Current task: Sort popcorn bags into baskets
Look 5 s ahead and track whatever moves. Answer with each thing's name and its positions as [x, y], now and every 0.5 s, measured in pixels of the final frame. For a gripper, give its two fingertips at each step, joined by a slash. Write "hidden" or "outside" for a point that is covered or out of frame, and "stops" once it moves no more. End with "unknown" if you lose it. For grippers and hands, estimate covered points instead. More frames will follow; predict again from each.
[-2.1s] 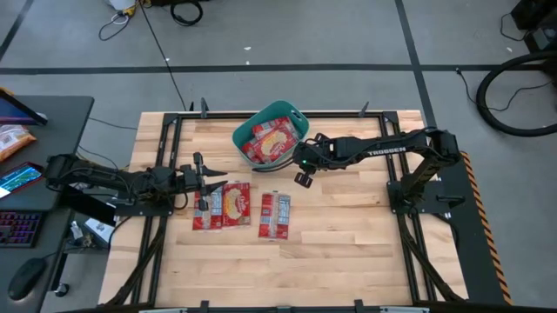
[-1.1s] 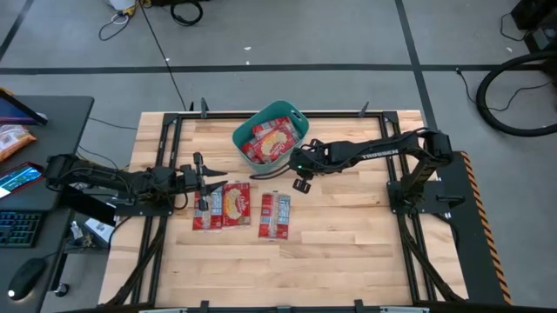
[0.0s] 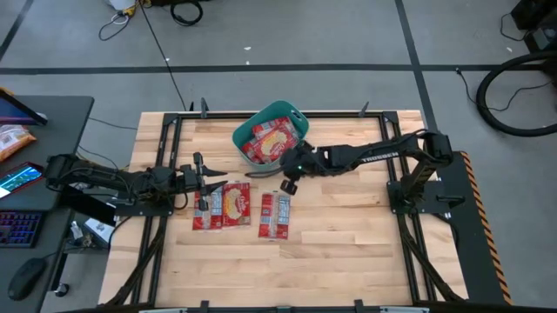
red popcorn bag: [274, 216] [274, 216] [274, 216] [292, 209] [298, 207] [298, 207] [298, 205] [298, 199] [298, 193] stops
robot's right gripper: [280, 169]/[282, 165] [269, 199]/[270, 194] [262, 219]/[262, 214] [293, 211]/[293, 207] [291, 204]/[291, 200] [284, 214]/[287, 204] [300, 202]/[307, 195] [300, 194]/[303, 185] [290, 180]/[287, 175] [288, 194]/[289, 187] [295, 194]/[299, 183]

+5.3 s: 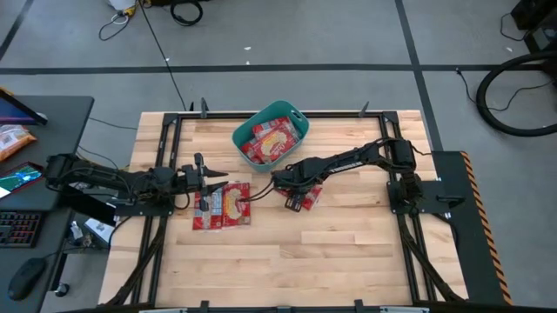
red popcorn bag: [299, 190] [299, 187] [298, 183] [293, 173] [276, 149] [268, 137] [272, 138] [276, 138] stops
robot's left gripper: [228, 174]/[229, 181] [228, 174]/[229, 181] [228, 174]/[229, 181] [228, 174]/[229, 181] [228, 174]/[229, 181] [228, 174]/[229, 181] [228, 174]/[229, 181] [228, 174]/[229, 181] [229, 177]/[229, 184] [235, 204]/[234, 210] [241, 232]/[241, 238]
robot's right gripper: [297, 193]/[300, 186] [301, 188]/[301, 188] [298, 181]/[298, 181] [298, 171]/[298, 171] [283, 137]/[283, 137] [272, 122]/[272, 121] [275, 131]/[276, 125] [264, 176]/[264, 170] [281, 195]/[282, 188] [274, 193]/[276, 186] [287, 202]/[288, 196]

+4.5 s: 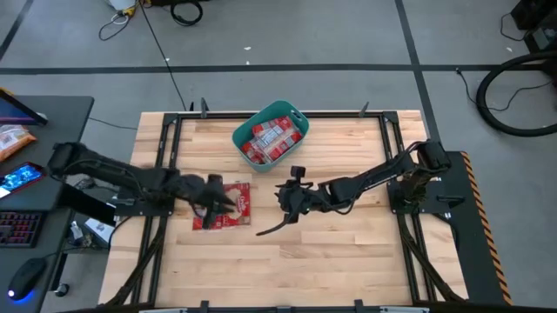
robot's left gripper: [235, 204]/[234, 210] [241, 232]/[241, 238] [244, 238]/[244, 245] [243, 229]/[243, 242] [243, 221]/[244, 234] [248, 219]/[250, 232] [247, 218]/[248, 229] [246, 223]/[246, 223] [246, 213]/[246, 213] [243, 205]/[243, 205] [244, 200]/[244, 200]
robot's right gripper: [274, 193]/[276, 186] [287, 202]/[288, 196] [292, 194]/[294, 187] [290, 197]/[291, 190] stops

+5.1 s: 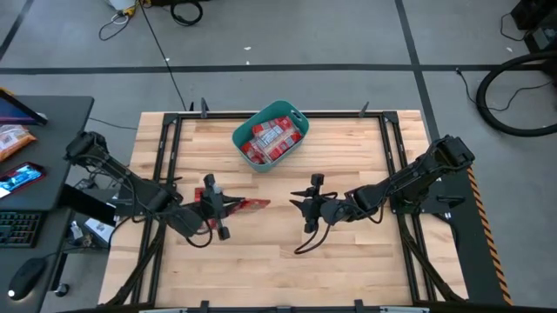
red and yellow popcorn bag: [248, 205] [259, 174] [265, 122] [264, 120] [264, 129] stops
red popcorn bag: [208, 208] [208, 208] [208, 208] [208, 208] [208, 208] [208, 208] [208, 208] [213, 208] [237, 202] [242, 200] [242, 200]
robot's left gripper: [244, 198]/[244, 198] [254, 165]/[254, 165] [262, 112]/[262, 112] [262, 109]/[262, 109] [254, 129]/[257, 133] [241, 168]/[241, 178] [210, 199]/[212, 208] [209, 204]/[211, 214] [251, 201]/[250, 212] [245, 201]/[244, 209] [240, 197]/[239, 205]
robot's right gripper: [290, 201]/[291, 194] [300, 191]/[302, 185] [298, 189]/[301, 183] [299, 191]/[301, 185] [299, 194]/[301, 187] [298, 195]/[300, 188] [298, 196]/[300, 190] [296, 198]/[297, 192] [289, 198]/[290, 191] [283, 201]/[283, 194] [262, 205]/[262, 199]

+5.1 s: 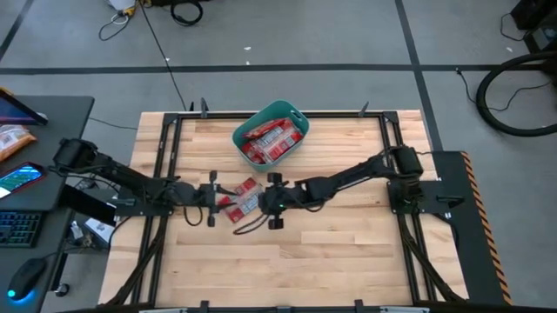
red popcorn bag: [242, 200] [242, 200] [242, 200] [242, 200] [242, 200] [242, 200] [241, 200] [242, 199] [251, 201] [266, 211] [266, 211]
robot's right gripper: [259, 206]/[259, 199] [252, 201]/[251, 189] [256, 198]/[254, 185] [259, 197]/[258, 193] [261, 199]/[261, 199] [258, 197]/[258, 196] [244, 208]/[244, 204] [232, 208]/[231, 203] [257, 210]/[256, 205] [266, 210]/[265, 206] [264, 219]/[261, 207]

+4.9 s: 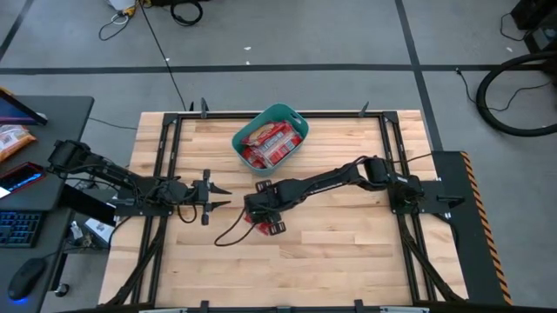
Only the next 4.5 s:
red popcorn bag: [265, 211] [267, 211] [270, 203] [270, 179] [271, 154] [268, 143] [266, 139] stops
robot's left gripper: [231, 194]/[231, 201] [231, 194]/[231, 202] [231, 194]/[231, 202] [231, 194]/[231, 202] [231, 194]/[231, 202] [231, 194]/[231, 202] [231, 194]/[231, 202] [229, 197]/[228, 204] [222, 194]/[222, 202] [218, 194]/[218, 202]
robot's right gripper: [265, 217]/[262, 207] [267, 217]/[265, 210] [268, 208]/[268, 208] [281, 188]/[281, 188] [275, 152]/[274, 152] [262, 134]/[262, 133] [274, 138]/[275, 132] [282, 147]/[283, 141] [283, 150]/[284, 144] [287, 155]/[288, 149]

